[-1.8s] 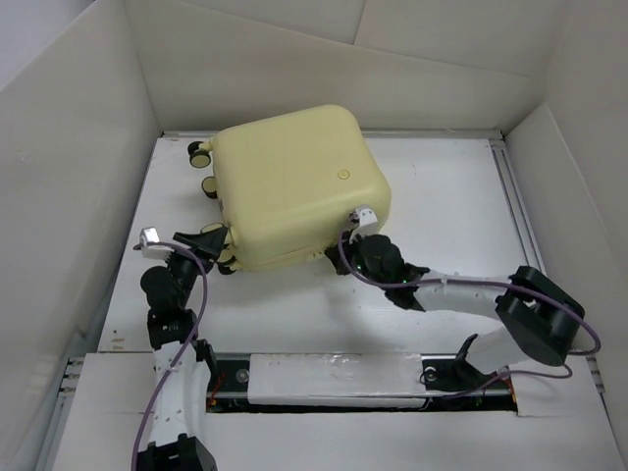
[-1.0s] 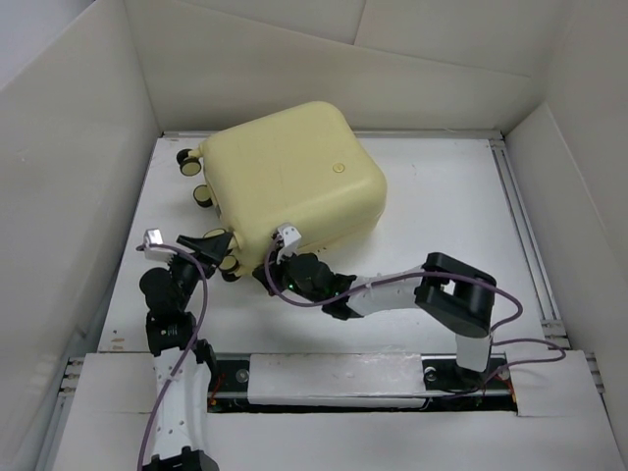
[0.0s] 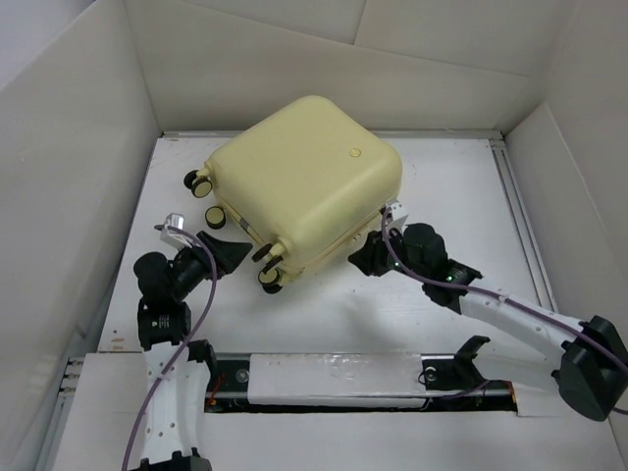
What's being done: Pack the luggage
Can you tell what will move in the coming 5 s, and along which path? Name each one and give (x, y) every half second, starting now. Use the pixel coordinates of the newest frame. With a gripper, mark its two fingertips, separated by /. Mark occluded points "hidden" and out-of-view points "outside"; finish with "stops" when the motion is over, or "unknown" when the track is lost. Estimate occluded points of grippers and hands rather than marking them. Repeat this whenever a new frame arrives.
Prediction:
pale yellow wheeled suitcase: (299, 188) (302, 185) (304, 183) (304, 183) (304, 183) (306, 182) (311, 179) (317, 178) stops
robot's left gripper: (235, 248)/(250, 244) (225, 203)/(242, 194) (239, 183)/(270, 171) (176, 195)/(206, 174) (187, 187)/(214, 176) (208, 177)/(213, 176) (219, 177)/(221, 176) (222, 189)/(256, 180) (213, 184)/(248, 172) (200, 183)/(235, 167) (198, 185)/(233, 169)
robot's right gripper: (348, 256)/(355, 253) (349, 244)/(364, 241) (394, 198)/(412, 200) (348, 267)/(363, 259) (341, 297)/(356, 287) (348, 285)/(356, 280) (346, 272)/(358, 265) (346, 279)/(354, 274) (301, 295)/(322, 279) (287, 250)/(317, 246) (291, 251)/(312, 251)

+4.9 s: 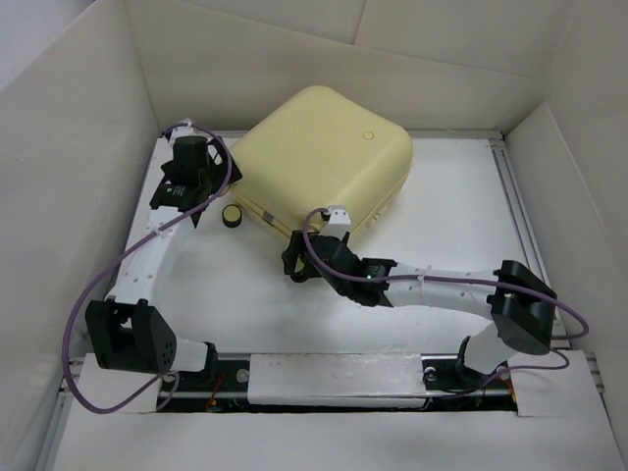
pale yellow wheeled suitcase: (317, 178) (328, 180) (336, 182) (332, 180) (330, 179) (329, 178) (327, 179) stops
robot's left gripper: (199, 185)/(233, 169) (206, 195)/(239, 180) (238, 237)/(268, 230) (249, 228)/(277, 224) (257, 234)/(272, 230) (256, 232)/(269, 228) (253, 233)/(266, 229) stops
robot's right gripper: (286, 251)/(317, 251) (344, 254)/(364, 254) (385, 251)/(405, 249) (374, 252)/(393, 249) (369, 253)/(390, 248) (390, 248)/(390, 248) (396, 253)/(412, 248) (398, 246)/(411, 243) (392, 238)/(397, 235) (392, 237)/(398, 234) (395, 232)/(395, 232)

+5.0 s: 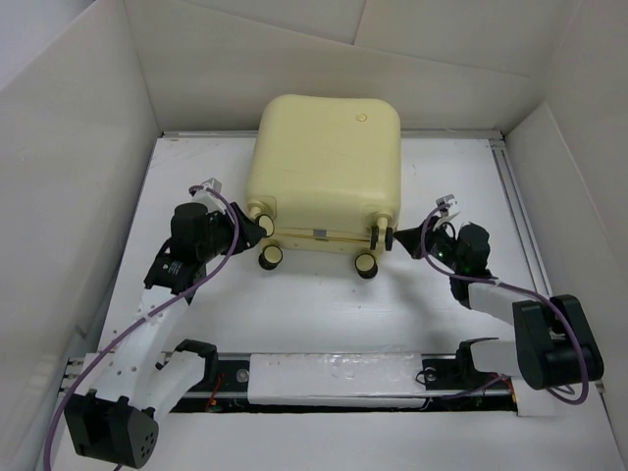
pale yellow wheeled suitcase: (323, 178) (325, 179) (327, 180) (331, 181) (330, 187) (331, 189) (330, 189) (345, 182) stops
robot's left gripper: (251, 233)/(264, 229) (252, 236)/(264, 232) (255, 232)/(265, 227) (260, 237)/(270, 233) (259, 247)/(269, 244) (260, 250)/(271, 248) (241, 235)/(257, 232) (240, 228)/(258, 225) (233, 126)/(254, 118) (242, 216)/(257, 212) (262, 266)/(275, 265)
robot's right gripper: (395, 231)/(395, 231) (378, 250)/(378, 250) (348, 254)/(348, 254) (292, 244)/(292, 244) (259, 254)/(264, 252) (337, 243)/(365, 237) (376, 253)/(410, 250) (420, 220)/(451, 224) (393, 204)/(427, 199) (369, 227)/(375, 225) (300, 256)/(333, 239)

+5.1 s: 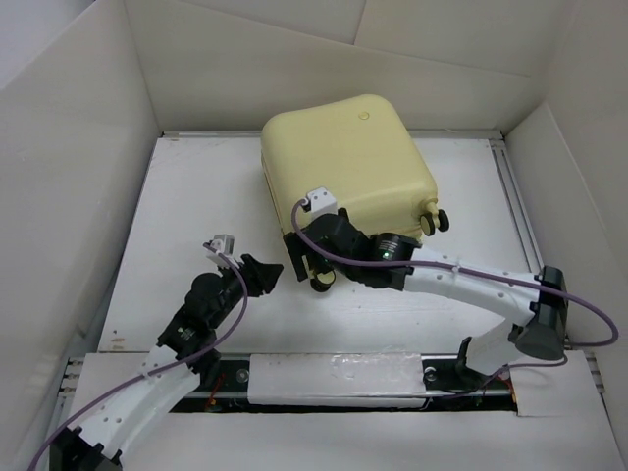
robot's left gripper: (267, 265)/(280, 265) (267, 239)/(282, 240) (311, 277)/(328, 281) (307, 315)/(329, 319) (315, 319)/(356, 326) (307, 267)/(334, 271) (294, 274)/(315, 275) (290, 259)/(313, 258) (303, 226)/(327, 224) (309, 231)/(325, 231) (310, 232)/(324, 231)
robot's right gripper: (296, 258)/(329, 241) (307, 257)/(326, 249) (307, 243)/(325, 237) (309, 242)/(326, 236) (301, 240)/(328, 230) (341, 216)/(364, 204) (359, 244)/(369, 239) (339, 262)/(353, 255) (320, 275)/(337, 267) (314, 259)/(328, 255) (315, 257)/(329, 252)

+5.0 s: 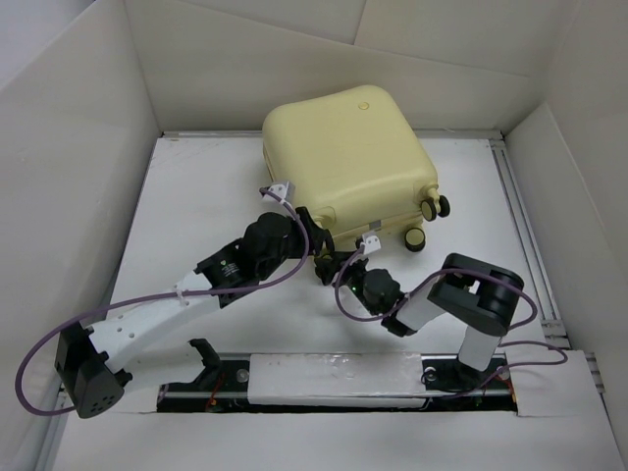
pale yellow wheeled suitcase: (348, 172) (348, 172) (348, 172) (356, 173) (362, 181) (359, 195) stops
robot's left gripper: (310, 232)/(324, 231) (310, 235)/(322, 235) (317, 235)/(321, 235) (346, 238)/(349, 238) (392, 231)/(394, 231) (387, 217)/(391, 217) (308, 269)/(317, 269) (323, 276)/(330, 277) (325, 276)/(331, 277) (329, 275)/(334, 276) (332, 276)/(336, 277)
robot's right gripper: (315, 256)/(330, 251) (313, 250)/(320, 247) (311, 247)/(311, 247) (352, 249)/(352, 249) (369, 262)/(369, 262) (329, 284)/(329, 284) (346, 270)/(346, 270) (325, 286)/(339, 282) (314, 280)/(330, 274) (325, 279)/(333, 277) (336, 277)/(336, 277)

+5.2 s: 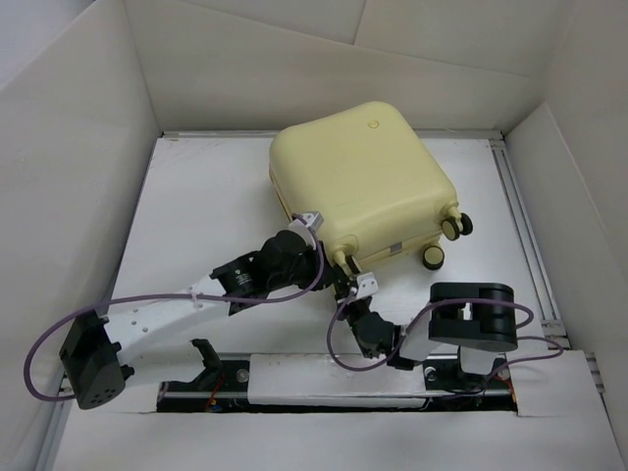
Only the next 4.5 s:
robot's left gripper: (335, 274)/(338, 275) (356, 265)/(359, 265) (368, 245)/(371, 245) (359, 256)/(364, 257) (360, 260)/(367, 262) (361, 260)/(368, 262) (367, 266)/(373, 268) (370, 263)/(376, 265) (383, 246)/(389, 247) (394, 254)/(399, 255)
robot's right gripper: (334, 281)/(334, 281) (309, 306)/(309, 306) (354, 298)/(371, 293) (364, 271)/(381, 267) (362, 283)/(378, 280) (372, 276)/(388, 274) (368, 275)/(377, 273) (368, 273)/(368, 273) (362, 279)/(362, 279) (324, 287)/(324, 287)

